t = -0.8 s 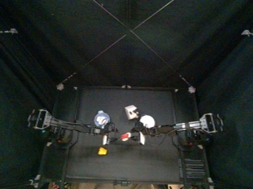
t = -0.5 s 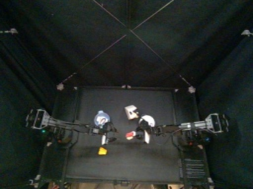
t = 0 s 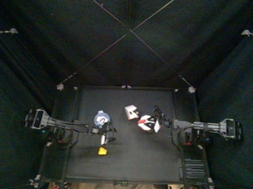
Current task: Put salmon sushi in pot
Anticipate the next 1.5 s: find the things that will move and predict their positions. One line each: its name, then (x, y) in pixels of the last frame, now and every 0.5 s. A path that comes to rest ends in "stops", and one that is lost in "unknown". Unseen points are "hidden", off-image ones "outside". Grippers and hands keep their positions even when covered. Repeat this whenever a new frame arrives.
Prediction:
salmon sushi: (142, 122) (145, 118) stops

